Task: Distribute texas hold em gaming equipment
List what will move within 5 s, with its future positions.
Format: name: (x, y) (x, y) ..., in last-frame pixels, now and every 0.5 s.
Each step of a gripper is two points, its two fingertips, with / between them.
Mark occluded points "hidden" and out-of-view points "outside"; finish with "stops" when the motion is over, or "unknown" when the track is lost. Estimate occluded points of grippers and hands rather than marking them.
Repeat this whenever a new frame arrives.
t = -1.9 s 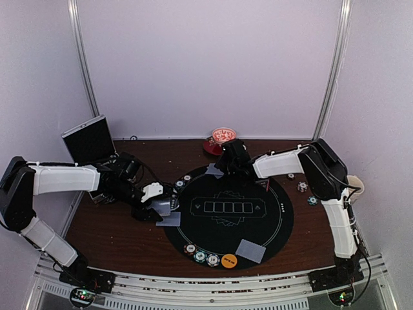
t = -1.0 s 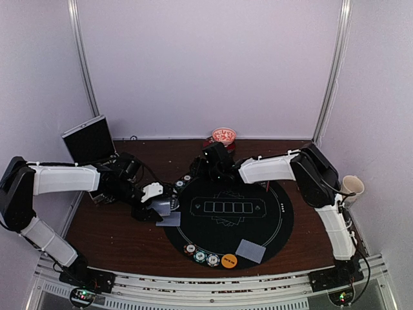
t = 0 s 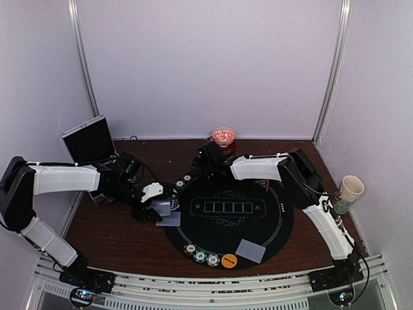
blue-backed playing card: (159, 207) (159, 207) (159, 207) (159, 207) (159, 207) (160, 207) (165, 207) (183, 208) (208, 216) (229, 229) (249, 242)
right gripper: (192, 165)/(194, 173) (187, 170)/(190, 178) (176, 185)/(179, 193) (163, 200)/(165, 207) (157, 203)/(159, 208) (158, 204)/(160, 208) (164, 203)/(165, 205) (182, 205)/(182, 207) (207, 214)/(207, 216) (228, 227)/(229, 229) (249, 240)/(249, 242)

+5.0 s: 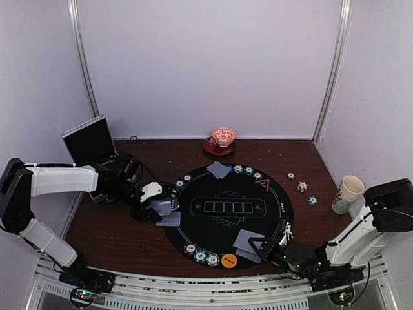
blue-backed playing card: (159, 207) (159, 207) (159, 207) (159, 207) (159, 207) (159, 207) (159, 207) (159, 207) (159, 207) (163, 206) (178, 204)
right gripper: (248, 240)/(249, 242) (249, 243)/(250, 245) (250, 243)/(252, 249) (243, 237)/(246, 246) (221, 223)/(224, 232) (199, 210)/(201, 218) (176, 202)/(179, 209) (161, 203)/(163, 209) (158, 203)/(160, 207) (162, 203)/(163, 205) (176, 201)/(177, 203)

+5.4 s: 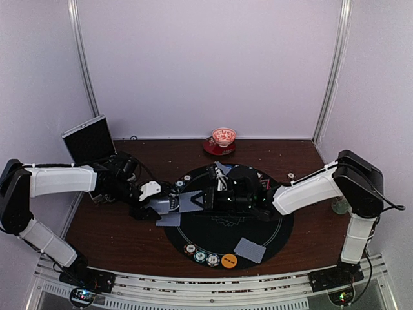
blue-backed playing card: (191, 201) (184, 208) (169, 214) (169, 217) stops
left gripper: (161, 218)/(168, 194) (156, 212)/(162, 188) (156, 212)/(162, 188) (156, 212)/(162, 188) (156, 212)/(162, 188) (156, 213)/(163, 189) (157, 214)/(163, 190) (158, 216)/(164, 192) (158, 218)/(165, 194) stops
right gripper: (190, 198)/(191, 200) (182, 205)/(183, 207) (168, 211)/(169, 213) (169, 210)/(170, 215) (168, 209)/(170, 215) (166, 206)/(168, 213) (164, 204)/(166, 211) (160, 204)/(162, 210) (157, 203)/(159, 209) (159, 201)/(161, 206) (163, 201)/(164, 205)

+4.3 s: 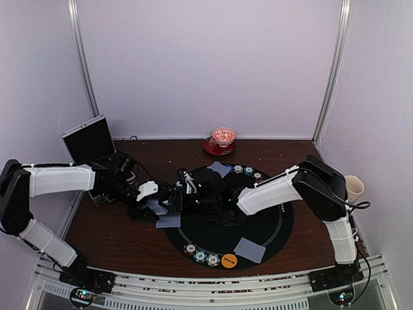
ten of spades card: (156, 206) (160, 206) (165, 206) hidden hidden hidden hidden hidden hidden hidden (198, 205)
right gripper: (157, 201)/(159, 207) (161, 201)/(163, 205) (165, 201)/(166, 204) (182, 191)/(183, 193) (203, 176)/(204, 177) (210, 178)/(211, 180) (203, 197)/(205, 198) (198, 203)/(200, 204) (195, 208)/(197, 209) (193, 214)/(195, 212) (194, 209)/(195, 206)

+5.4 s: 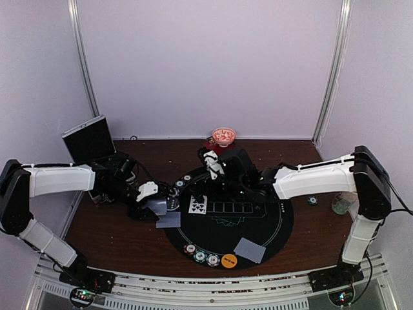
blue-backed playing card: (156, 207) (156, 207) (156, 207) (157, 207) (158, 207) (167, 205) (185, 190) (207, 193) (216, 199) (217, 203) (214, 204)
right gripper: (191, 191)/(197, 200) (168, 200)/(170, 207) (159, 201)/(161, 208) (156, 203)/(157, 207) (158, 203)/(159, 205) (166, 200)/(166, 202) (184, 187)/(185, 189) (206, 191)/(206, 193) (215, 197)/(216, 199) (218, 200)/(218, 202) (215, 202)/(215, 204)

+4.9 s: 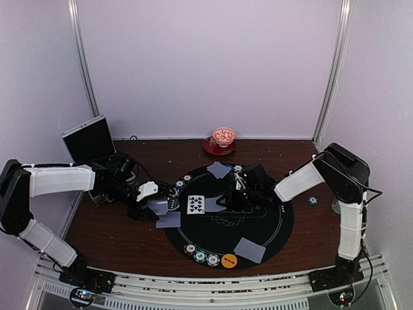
blue-backed playing card: (215, 204) (212, 205) (216, 183) hidden hidden hidden hidden hidden hidden hidden hidden
right gripper: (216, 201)/(216, 203) (213, 203)/(214, 205) (215, 179)/(217, 180) (217, 176)/(218, 177) (211, 207)/(213, 208) (210, 216)/(212, 216) (210, 218)/(212, 219) (210, 219)/(211, 219) (209, 220)/(210, 219) (210, 222)/(211, 217) (212, 220)/(213, 214)

